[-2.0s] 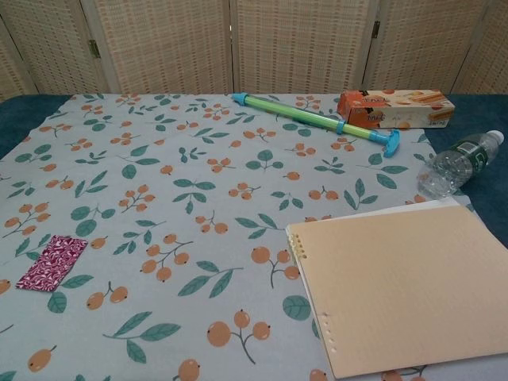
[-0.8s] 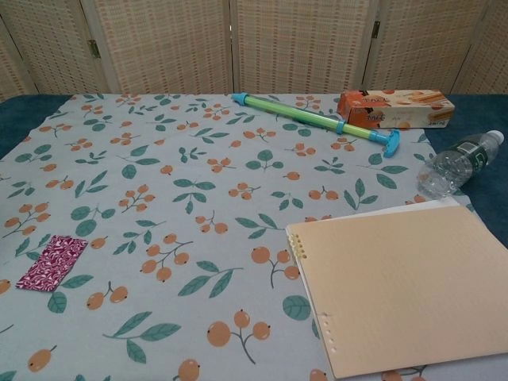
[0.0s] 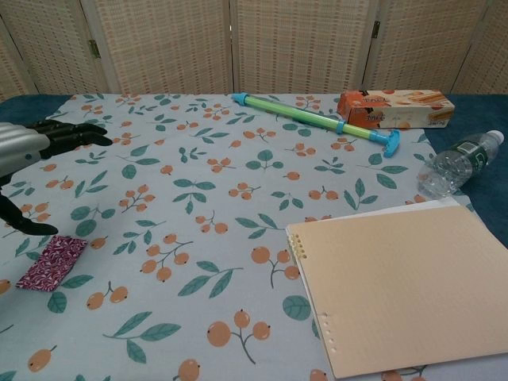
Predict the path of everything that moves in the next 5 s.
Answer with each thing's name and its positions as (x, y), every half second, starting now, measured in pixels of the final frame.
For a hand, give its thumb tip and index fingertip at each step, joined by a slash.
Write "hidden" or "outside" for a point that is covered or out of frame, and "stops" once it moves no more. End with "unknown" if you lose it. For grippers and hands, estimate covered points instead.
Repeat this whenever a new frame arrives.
magenta patterned cloth piece: (52, 263) (52, 263) (52, 262) (50, 262) (48, 262) (45, 261) (30, 257) (10, 248) stops
magenta patterned cloth piece: (52, 263) (52, 263) (52, 263) (52, 263) (50, 263) (49, 263) (45, 262) (41, 260) stops
five-fingered robot hand: (56, 231)/(111, 143) (74, 252)/(129, 174) (73, 258)/(124, 186) (62, 257)/(110, 187) (47, 263)/(100, 181) (65, 270)/(118, 191) (53, 267)/(100, 193) (22, 261)/(71, 188) (32, 263)/(84, 183) (44, 270)/(98, 189) (32, 280)/(89, 196)

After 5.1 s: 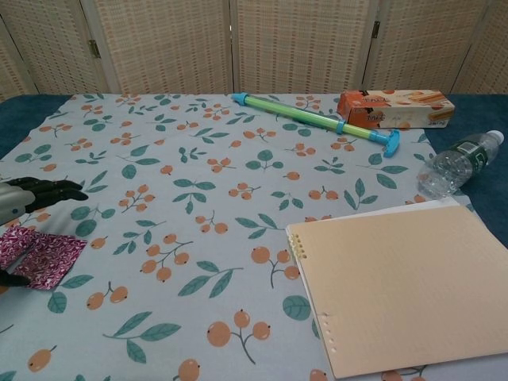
magenta patterned cloth piece: (41, 260) (41, 257) (42, 245) (39, 232) (36, 225) stops
five-fingered robot hand: (29, 282)/(87, 198) (33, 285)/(89, 202) (40, 272)/(91, 195) (41, 256)/(87, 182) (40, 237)/(83, 168) (38, 226)/(78, 159) (33, 227)/(69, 161) (27, 228)/(60, 163) (21, 230)/(60, 160) (33, 237)/(69, 173) (6, 251)/(53, 178)

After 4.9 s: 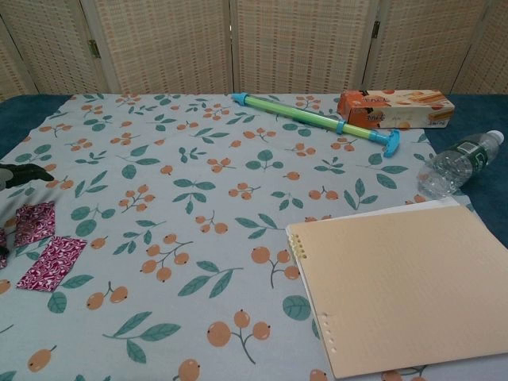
magenta patterned cloth piece: (52, 264) (52, 264) (52, 264) (52, 264) (52, 264) (53, 264) (53, 264) (48, 259) (24, 239) (0, 240) (0, 246)
five-fingered robot hand: (8, 252)/(53, 179) (0, 250)/(50, 172) (12, 279)/(75, 205) (30, 293)/(87, 224) (32, 295)/(82, 233) (35, 295)/(83, 235) (38, 291)/(83, 235) (32, 286)/(73, 233) (7, 263)/(43, 214) outside outside

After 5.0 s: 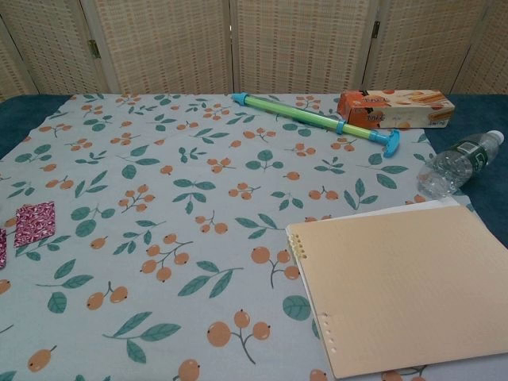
magenta patterned cloth piece: (35, 223) (35, 223) (35, 223) (35, 223) (35, 223) (35, 223) (35, 223) (35, 222) (35, 221) (35, 219) (3, 214)
five-fingered robot hand: outside outside (0, 266)/(3, 220) (11, 237)/(39, 183) (31, 244)/(56, 193) (28, 251)/(52, 195) (27, 250)/(50, 196) (28, 247)/(47, 199) (28, 245)/(44, 201) (22, 241)/(40, 200) (0, 233)/(7, 191)

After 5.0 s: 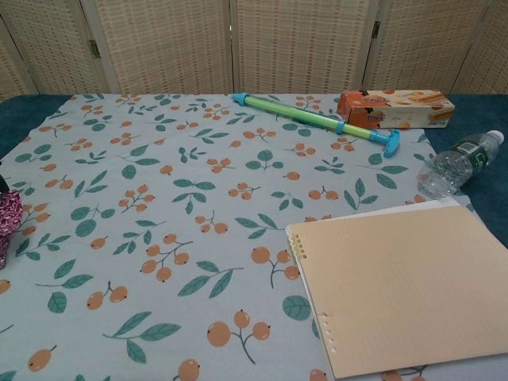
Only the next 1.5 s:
magenta patterned cloth piece: (3, 214) (0, 236) (0, 241) (0, 245)

